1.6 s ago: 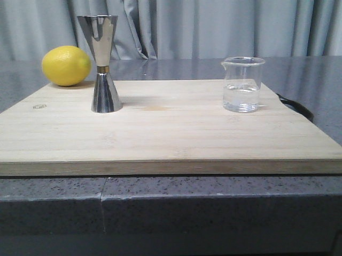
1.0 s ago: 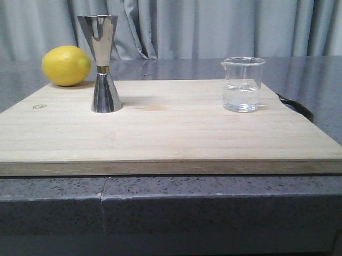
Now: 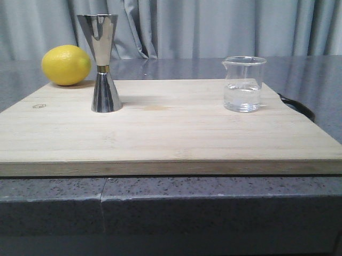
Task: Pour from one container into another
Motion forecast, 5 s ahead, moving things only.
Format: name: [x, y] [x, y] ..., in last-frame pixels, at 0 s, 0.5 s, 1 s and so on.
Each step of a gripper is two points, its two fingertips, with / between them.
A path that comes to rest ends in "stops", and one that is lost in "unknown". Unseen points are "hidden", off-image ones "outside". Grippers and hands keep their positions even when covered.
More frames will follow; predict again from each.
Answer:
robot's left gripper: outside outside outside outside outside outside outside outside [39, 38]/[51, 37] [82, 73]/[88, 75] [123, 76]/[129, 83]

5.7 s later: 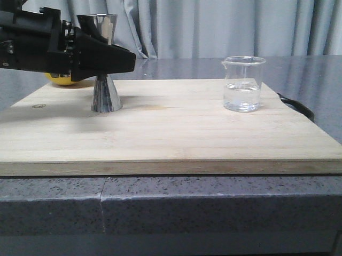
steel jigger: [102, 63] [103, 40] [104, 21] stops
small glass beaker: [243, 84] [243, 84] [243, 84] [243, 84] [243, 84] [243, 84] [243, 84] [243, 84] [243, 84] [247, 65] hidden
robot's left gripper: [136, 60]/[139, 64] [139, 43]/[141, 45] [141, 17]/[144, 18] stops
robot's right gripper: outside outside outside outside [261, 33]/[305, 41] [234, 60]/[278, 60] [221, 81]/[263, 77] [209, 94]/[248, 87] [215, 95]/[242, 90] [218, 77]/[244, 74] outside

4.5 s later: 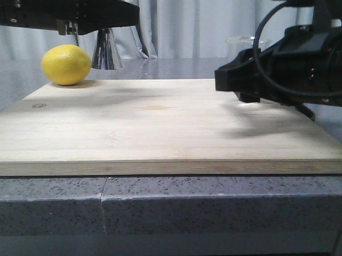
robot's right gripper: [218, 77]/[244, 74] outside outside outside outside outside outside outside outside outside outside

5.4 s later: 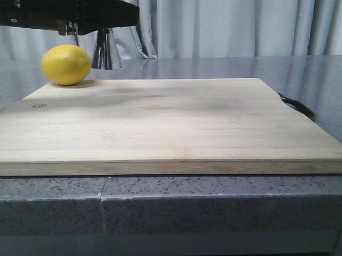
small glass beaker: hidden hidden hidden hidden hidden [239, 52] [238, 62] [238, 71] stops
robot's right gripper: outside outside outside outside outside [226, 58]/[245, 55] [215, 78]/[232, 73] [216, 85]/[237, 77] [231, 63]/[263, 65] [279, 50]/[319, 54] outside

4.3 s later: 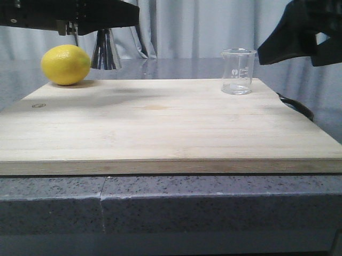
steel jigger: [104, 21] [104, 21] [104, 21] [115, 25] [124, 46] [124, 52] [125, 55] [125, 58] [123, 60] [121, 61] [118, 63]
robot's left gripper: [141, 17]/[144, 18] [141, 17]/[144, 18] [141, 17]/[144, 18] [152, 19]/[155, 18] [159, 45]/[162, 45] [160, 49]/[163, 50] [160, 54]/[162, 55] [160, 57]/[162, 59] [159, 59]/[162, 61] [159, 60]/[162, 62] [155, 68]/[160, 73]
robot's right gripper: [260, 57]/[297, 59] [304, 8]/outside outside outside outside stops

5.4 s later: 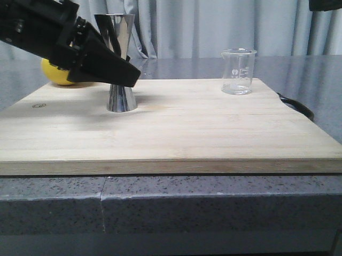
robot's left gripper: [137, 70]/[141, 80] [58, 38]/[61, 52] outside outside stops

